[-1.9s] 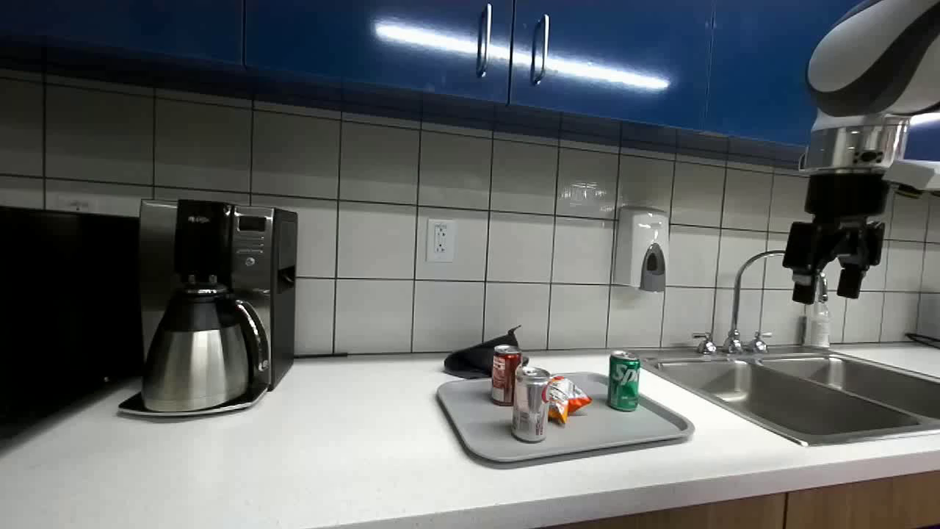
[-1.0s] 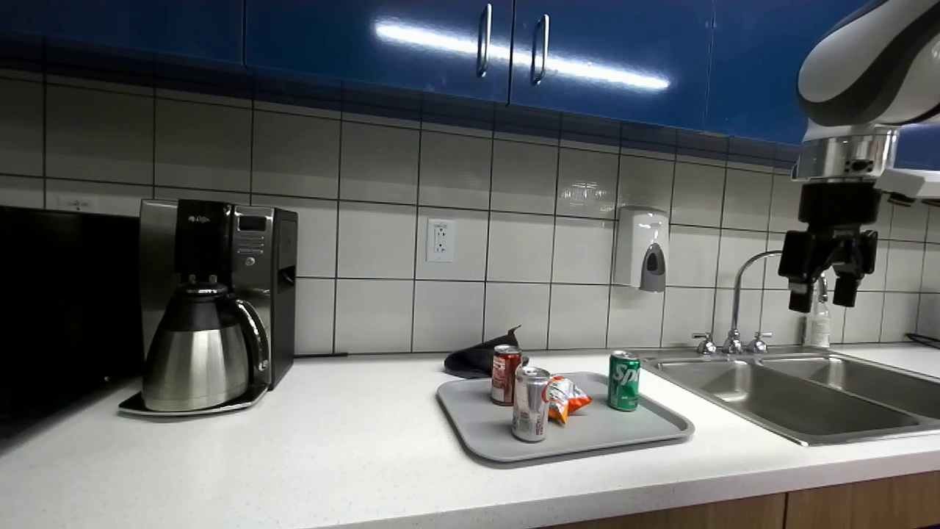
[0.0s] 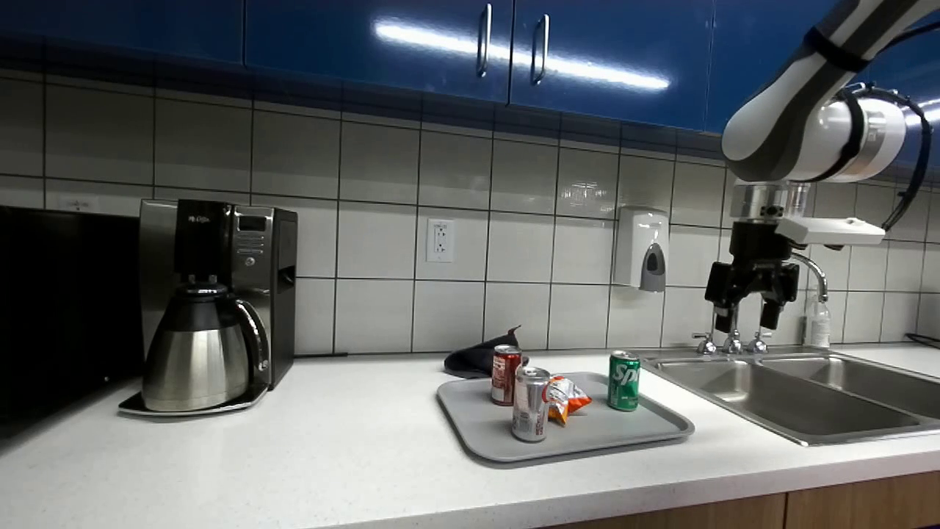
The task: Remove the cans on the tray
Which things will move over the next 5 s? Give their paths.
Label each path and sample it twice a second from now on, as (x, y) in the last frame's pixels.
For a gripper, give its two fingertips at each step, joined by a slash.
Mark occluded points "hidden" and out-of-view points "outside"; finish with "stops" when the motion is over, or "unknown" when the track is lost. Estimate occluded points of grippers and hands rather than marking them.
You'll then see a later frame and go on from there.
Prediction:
green Sprite can: (624, 381) (624, 381) (624, 381) (624, 381) (624, 381) (624, 381) (624, 381) (624, 381) (631, 370) (638, 359) (671, 356)
gripper: (766, 327)/(727, 332) (726, 324)/(687, 328) (687, 330)/(650, 334) (659, 340)/(624, 343) (641, 349)/(607, 352) (642, 360)/(608, 364) (643, 367)/(610, 371) (642, 369)/(612, 374) (638, 372)/(616, 376) (647, 355)/(625, 358) (687, 341)/(664, 344)

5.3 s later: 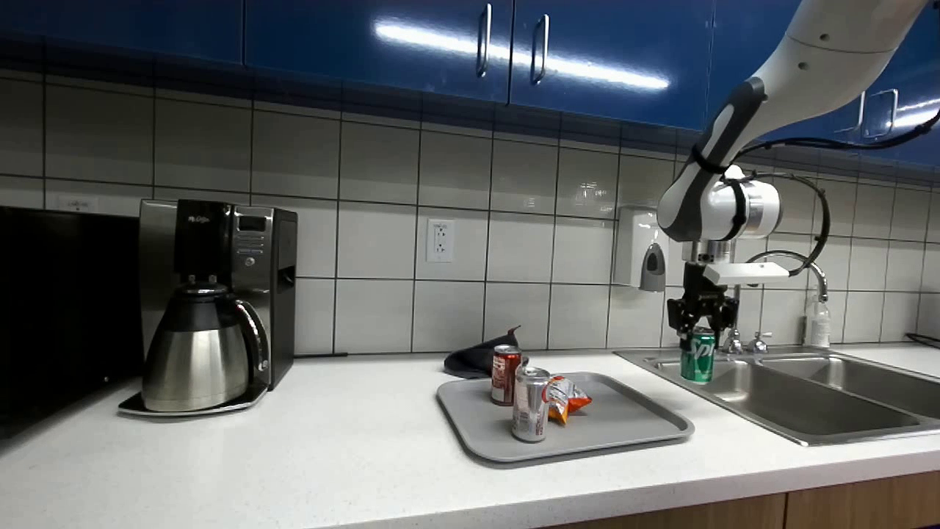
green Sprite can: (698, 356) (706, 372) (708, 385) stops
gripper: (711, 347)/(687, 350) (719, 363)/(695, 366) (722, 376)/(698, 379) (729, 373)/(694, 378) (727, 356)/(691, 361) (711, 329)/(676, 333) (674, 322)/(640, 327) (628, 330)/(592, 333) (585, 333)/(544, 334) (569, 340)/(527, 341) (570, 346)/(528, 348)

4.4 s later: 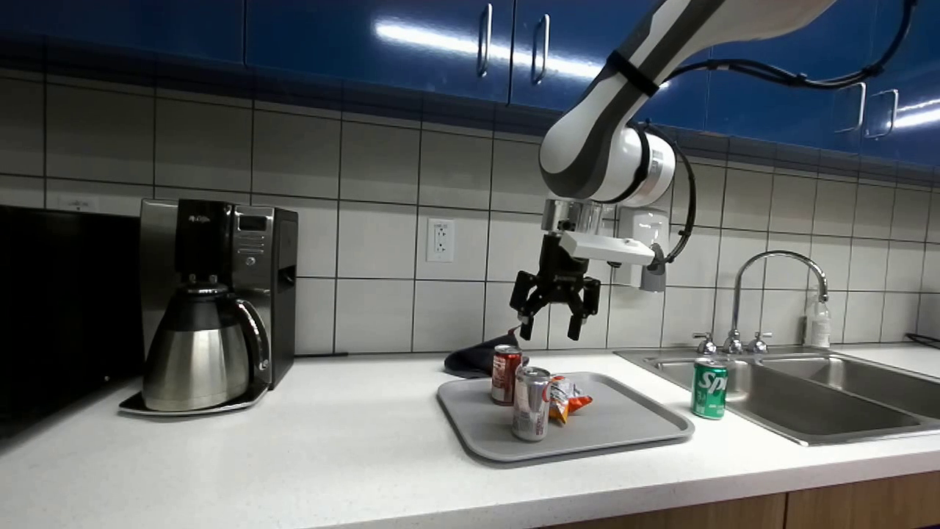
silver Diet Coke can: (530, 404) (530, 404) (530, 404) (530, 404) (530, 404) (530, 404) (530, 404) (530, 404) (524, 404) (490, 391) (456, 386)
gripper: (570, 338)/(528, 339) (570, 346)/(528, 348) (571, 350)/(528, 353) (573, 366)/(531, 372) (565, 375)/(523, 381) (556, 381)/(514, 388) (551, 389)/(509, 397) (548, 397)/(513, 404) (542, 399)/(514, 405) (504, 384)/(476, 391) (471, 376)/(441, 383)

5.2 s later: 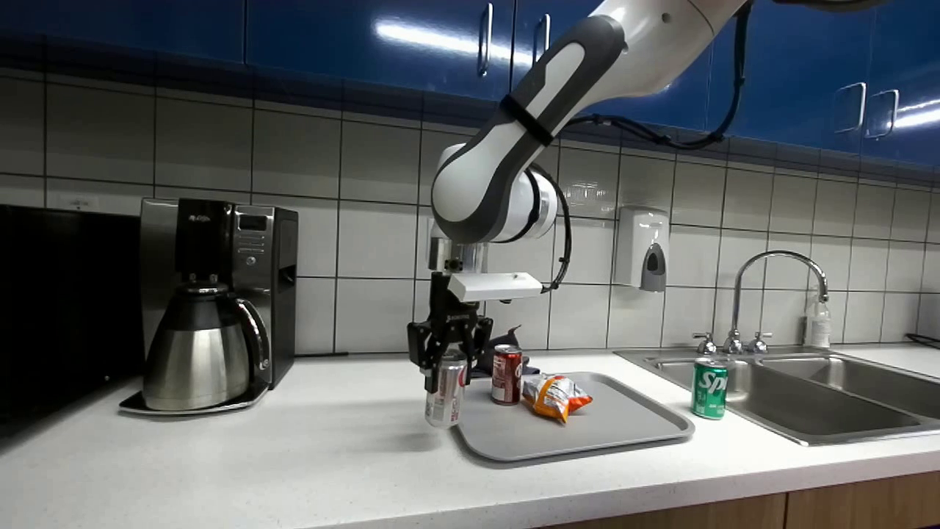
silver Diet Coke can: (445, 389) (433, 405) (429, 411) stops
gripper: (462, 382)/(433, 390) (449, 395)/(419, 405) (445, 403)/(416, 414) (447, 389)/(402, 404) (443, 357)/(400, 370) (475, 342)/(434, 352) (513, 339)/(474, 346) (527, 338)/(489, 345) (532, 348)/(494, 356) (532, 357)/(494, 365) (532, 364)/(494, 373)

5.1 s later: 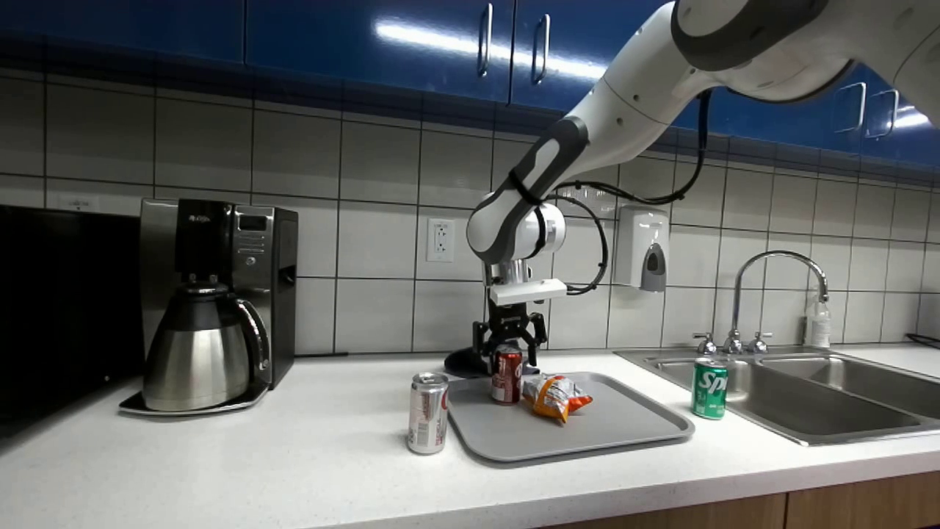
red soda can: (505, 375) (509, 375) (505, 373) (488, 362) (464, 365) (440, 368) (424, 374) (419, 381) stops
gripper: (531, 365)/(494, 374) (525, 371)/(499, 377) (521, 370)/(496, 376) (503, 359)/(477, 364) (472, 358)/(445, 362) (447, 359)/(418, 364) (441, 372)/(412, 379) (435, 378)/(407, 385) (442, 373)/(403, 383) (443, 357)/(401, 366) (449, 326)/(408, 332)

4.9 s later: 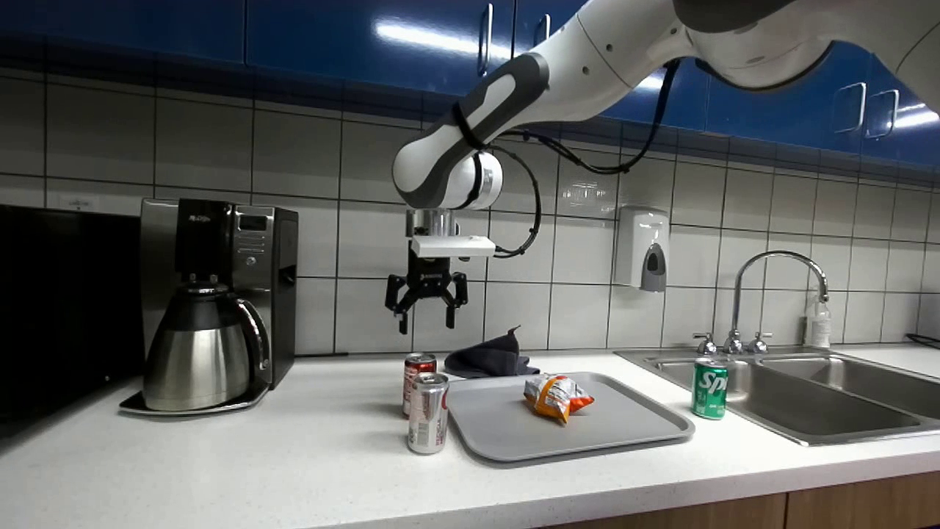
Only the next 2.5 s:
gripper: (448, 327)/(406, 334) (463, 331)/(421, 337) (498, 332)/(457, 339) (539, 332)/(496, 338) (572, 330)/(528, 335) (598, 327)/(552, 333)

